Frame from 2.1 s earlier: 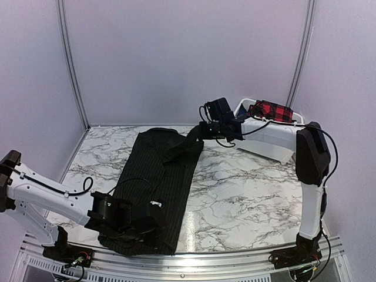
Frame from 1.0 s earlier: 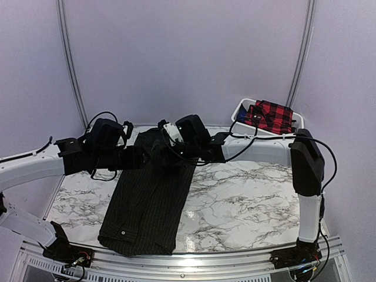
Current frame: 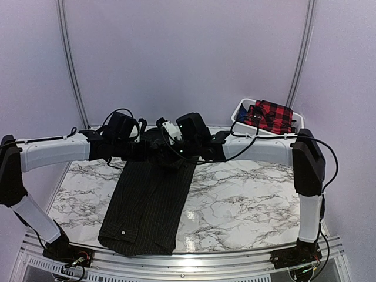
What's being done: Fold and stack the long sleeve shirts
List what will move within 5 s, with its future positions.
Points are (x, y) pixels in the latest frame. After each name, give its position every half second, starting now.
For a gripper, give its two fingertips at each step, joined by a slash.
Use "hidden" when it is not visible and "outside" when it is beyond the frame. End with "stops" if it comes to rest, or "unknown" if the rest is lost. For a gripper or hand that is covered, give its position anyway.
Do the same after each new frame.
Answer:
black pinstriped long sleeve shirt: (151, 192) (151, 190) (151, 189) (150, 189) (160, 188) (170, 187) (173, 187) stops
robot's left gripper: (151, 153)/(151, 153) (133, 136)/(133, 136) (127, 113)/(127, 113) (123, 107)/(123, 107) (119, 110)/(119, 110) (128, 118)/(128, 118) (131, 117)/(131, 117) (131, 118)/(131, 118) (132, 118)/(132, 118) stops
robot's right gripper: (155, 154)/(160, 152) (181, 171)/(191, 169) (183, 186)/(194, 185) (179, 195)/(190, 193) (186, 196)/(186, 196) (205, 187)/(215, 184) (194, 218)/(200, 215) (200, 226)/(207, 222) (195, 226)/(203, 223) (202, 227)/(205, 225) (204, 227)/(212, 223)

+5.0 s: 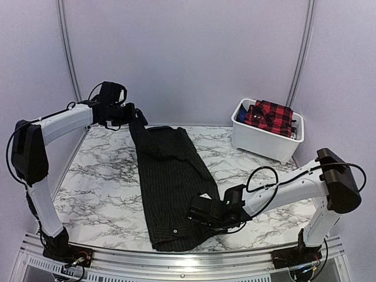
robot's left gripper: (134, 116)/(134, 116) (134, 118)/(134, 118) (135, 112)/(135, 112) (137, 113)/(137, 113) (137, 113)/(137, 113) (137, 110)/(137, 110) (138, 91)/(138, 91) (129, 87)/(129, 87) (126, 84)/(126, 84) (122, 87)/(122, 87) (122, 105)/(122, 105)
robot's right gripper: (204, 227)/(212, 223) (208, 226)/(211, 224) (209, 224)/(210, 224) (204, 226)/(212, 222) (208, 224)/(211, 223) (211, 222)/(211, 222) (203, 220)/(203, 220) (191, 226)/(191, 226) (189, 230)/(189, 230) (190, 232)/(190, 232) (190, 235)/(190, 235)

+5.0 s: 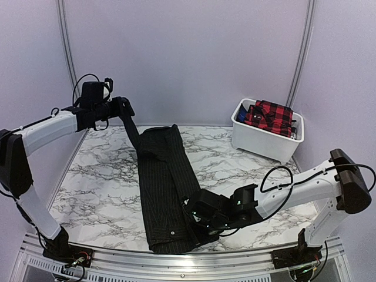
black pinstriped long sleeve shirt: (170, 188) (170, 188) (171, 189) (172, 190) (173, 192) (173, 192) stops
robot's left gripper: (122, 105)/(122, 105) (116, 99)/(116, 99) (118, 113)/(118, 113) (136, 118)/(136, 118) (135, 128)/(135, 128) (133, 132)/(133, 132) (148, 140)/(148, 140) (169, 162)/(169, 162) (160, 176)/(170, 177) (151, 172)/(161, 172) (143, 171)/(154, 170)
robot's right gripper: (190, 235)/(190, 235) (189, 235)/(190, 235) (193, 224)/(198, 222) (211, 237)/(213, 236) (185, 166)/(189, 165) (169, 141)/(170, 141) (179, 148)/(180, 149) (184, 145)/(187, 146) (195, 166)/(201, 166) (184, 191)/(192, 187) (179, 193)/(187, 189)

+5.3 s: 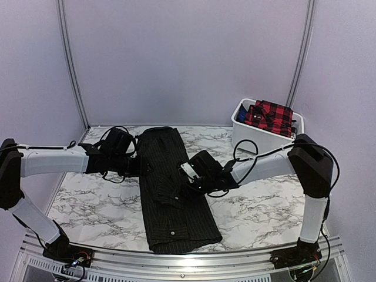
robot's left gripper: (142, 170)/(153, 169) (142, 170)/(153, 169) (141, 169)/(152, 167) (141, 167)/(152, 165) (145, 167)/(155, 165) (153, 166)/(159, 164) (156, 166)/(160, 165) (150, 175)/(156, 172) (149, 177)/(155, 174) (152, 175)/(154, 175) (153, 169)/(153, 169)
robot's right gripper: (181, 194)/(187, 191) (185, 194)/(185, 194) (186, 189)/(186, 189) (209, 194)/(209, 194) (217, 196)/(217, 196) (221, 214)/(221, 214) (211, 207)/(211, 207) stops

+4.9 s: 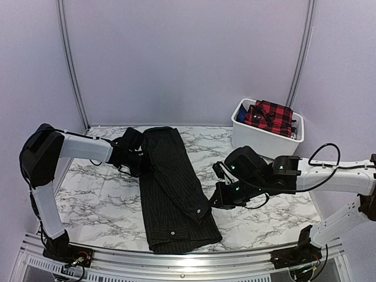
robot's left gripper: (154, 170)/(154, 170) (153, 166)/(153, 166) (148, 172)/(152, 169) (148, 168)/(151, 167) (150, 171)/(153, 170) (152, 170)/(155, 169) (153, 167)/(156, 165) (154, 167)/(156, 166) (151, 167)/(153, 166) (162, 145)/(164, 144) (157, 143)/(159, 142)
robot's right gripper: (208, 205)/(208, 205) (210, 228)/(210, 228) (208, 231)/(215, 231) (194, 202)/(201, 200) (175, 228)/(182, 223) (183, 233)/(190, 228) (185, 234)/(186, 233) (184, 237)/(184, 237) (179, 236)/(188, 228) (186, 208)/(195, 205) (189, 213)/(198, 211)

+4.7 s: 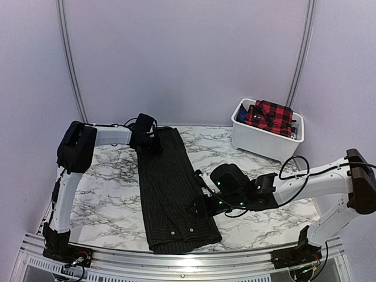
black pinstriped long sleeve shirt: (174, 194) (173, 191) (173, 190) (173, 190) (173, 190) (172, 192) (171, 195) (170, 195) (170, 195) (169, 192) (166, 180)
robot's left gripper: (160, 149)/(162, 148) (160, 142)/(162, 141) (156, 142)/(160, 140) (138, 197)/(142, 195) (136, 228)/(142, 226) (152, 238)/(157, 236) (148, 243)/(149, 243) (139, 244)/(148, 241) (148, 242)/(154, 240) (152, 239)/(152, 239) (147, 213)/(147, 213)
robot's right gripper: (186, 210)/(195, 208) (187, 211)/(195, 209) (195, 208)/(202, 208) (204, 216)/(211, 216) (208, 219)/(215, 218) (210, 227)/(216, 226) (206, 240)/(210, 239) (202, 233)/(211, 232) (198, 234)/(205, 233) (198, 233)/(198, 233) (194, 203)/(194, 203)

